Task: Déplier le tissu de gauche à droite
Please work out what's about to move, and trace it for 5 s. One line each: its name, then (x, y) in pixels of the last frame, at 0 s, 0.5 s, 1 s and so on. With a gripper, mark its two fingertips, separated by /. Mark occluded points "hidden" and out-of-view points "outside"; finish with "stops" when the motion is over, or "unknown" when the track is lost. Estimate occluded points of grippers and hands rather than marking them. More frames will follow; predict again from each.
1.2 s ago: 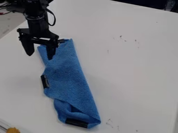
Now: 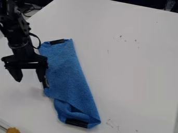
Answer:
blue cloth: (68, 84) (68, 84) (68, 84) (68, 84) (68, 84) (68, 84) (68, 85) (64, 87) (64, 88) (68, 86) (74, 85)
black robot gripper: (19, 82)/(41, 82) (23, 86)/(45, 86) (23, 85)/(45, 85) (22, 81)/(44, 82) (25, 83)/(46, 84) (31, 86)/(48, 87) (41, 86)/(45, 86) (40, 83)/(43, 84) (57, 79)/(60, 80) (81, 76)/(84, 76) (101, 76)/(104, 77)

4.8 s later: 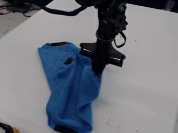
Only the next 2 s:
blue cloth: (71, 85) (79, 86) (93, 87) (95, 86) (97, 86)
black robot gripper: (96, 74)/(99, 74) (109, 78)/(112, 79) (125, 78)/(128, 78) (128, 78)/(139, 81) (130, 79)/(151, 84)

